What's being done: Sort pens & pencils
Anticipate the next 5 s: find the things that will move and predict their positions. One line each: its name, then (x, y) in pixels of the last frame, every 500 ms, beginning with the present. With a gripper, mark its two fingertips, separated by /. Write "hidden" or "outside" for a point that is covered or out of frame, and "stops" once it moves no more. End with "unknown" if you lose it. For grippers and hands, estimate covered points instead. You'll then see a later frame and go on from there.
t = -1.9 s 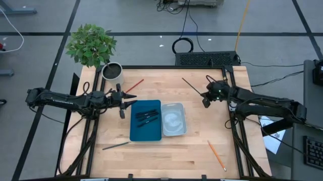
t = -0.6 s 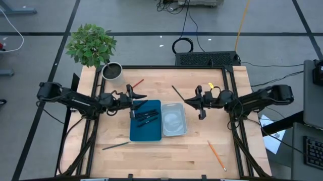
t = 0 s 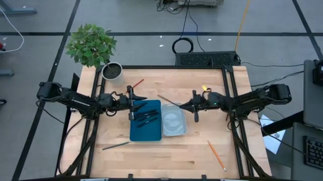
dark green pencil: (169, 101) (173, 111) (178, 109) (178, 111) (179, 115) (179, 123) (177, 128) stops
robot's right gripper: (180, 106)/(180, 106) (185, 113)/(185, 113) (193, 110)/(193, 110) (190, 116)/(190, 116) (192, 120)/(192, 120) (190, 121)/(190, 121) (188, 121)/(189, 119) (198, 126)/(198, 124) (191, 131)/(191, 131) (187, 126)/(187, 126) (187, 128)/(187, 128)

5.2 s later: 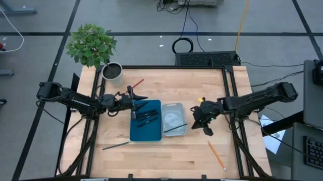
dark green pencil: (175, 128) (175, 128) (172, 122) stops
robot's left gripper: (148, 98)/(149, 102) (148, 98)/(149, 102) (148, 98)/(149, 102) (148, 99)/(148, 103) (136, 95)/(137, 99) (137, 96)/(137, 100) (140, 120)/(139, 124) (126, 141)/(127, 146) stops
robot's right gripper: (192, 129)/(192, 129) (188, 124)/(188, 124) (185, 116)/(185, 116) (190, 108)/(190, 108) (189, 93)/(189, 93) stops

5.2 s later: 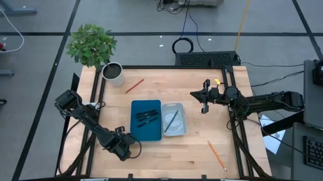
dark green pencil: (116, 146) (116, 146) (115, 146) (115, 148) (115, 151) (119, 149) (132, 122) (146, 107) (148, 107) (151, 109) (162, 113)
robot's left gripper: (128, 141)/(129, 144) (130, 140)/(130, 144) (129, 143)/(129, 143) (128, 147)/(128, 147) (128, 149)/(128, 149) (131, 145)/(131, 145) (142, 122)/(142, 122) (152, 98)/(152, 98) (149, 102)/(149, 102) (150, 103)/(150, 103) (167, 109)/(167, 109)

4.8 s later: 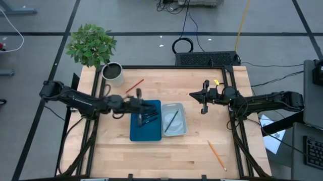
dark green pencil: (153, 110) (175, 117) (175, 119) (178, 120) stops
robot's left gripper: (156, 106)/(156, 106) (176, 115)/(176, 115) (175, 118)/(175, 119) (174, 111)/(173, 116) (153, 102)/(153, 106) (137, 99)/(138, 103) stops
robot's right gripper: (189, 94)/(189, 94) (189, 94)/(189, 94) (189, 94)/(189, 94) (189, 94)/(189, 94) (189, 94)/(189, 94) (190, 94)/(190, 94) (190, 94)/(190, 94) (187, 105)/(187, 101) (200, 129)/(201, 124) (209, 138)/(211, 135) (208, 142)/(211, 139)

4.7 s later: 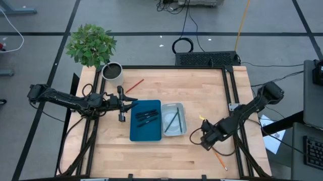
orange pencil: (218, 155) (218, 155) (218, 155) (222, 151) (213, 136) (200, 119) (190, 109) (186, 111) (181, 112) (176, 115) (173, 119)
robot's right gripper: (210, 140)/(212, 137) (208, 142)/(211, 139) (210, 143)/(212, 141) (211, 141)/(211, 141) (206, 136)/(206, 136) (196, 117)/(196, 117) (189, 105)/(189, 105) (190, 104)/(190, 104) (190, 103)/(190, 103) (170, 108)/(170, 108) (168, 108)/(168, 108)

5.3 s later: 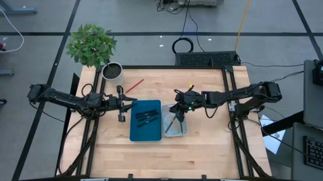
robot's left gripper: (138, 100)/(138, 103) (138, 100)/(138, 103) (138, 98)/(138, 102) (138, 99)/(138, 103) (130, 87)/(133, 89) (123, 91)/(128, 93) (125, 91)/(129, 93) (125, 91)/(129, 93) (124, 90)/(128, 92) (125, 92)/(129, 95) (125, 93)/(128, 95)
robot's right gripper: (170, 111)/(170, 109) (174, 107)/(174, 101) (184, 96)/(185, 89) (184, 103)/(185, 96) stops

